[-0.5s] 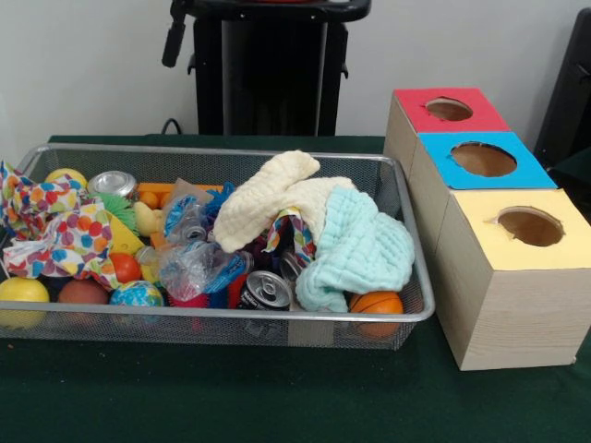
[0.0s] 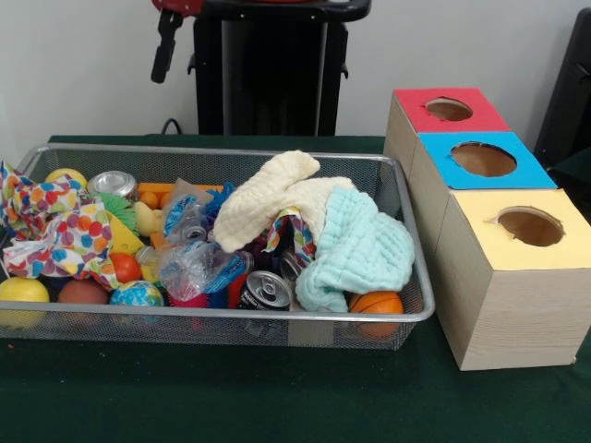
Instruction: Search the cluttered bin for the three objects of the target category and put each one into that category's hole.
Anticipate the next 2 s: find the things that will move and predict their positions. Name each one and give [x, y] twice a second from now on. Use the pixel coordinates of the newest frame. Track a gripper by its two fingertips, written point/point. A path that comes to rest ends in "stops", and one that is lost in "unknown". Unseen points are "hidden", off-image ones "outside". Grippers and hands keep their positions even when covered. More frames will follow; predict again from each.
gripper: [155, 79]/[157, 70] [175, 134]/[175, 124] [189, 161]/[188, 149] [169, 160]/[171, 148] [149, 156]/[153, 144]

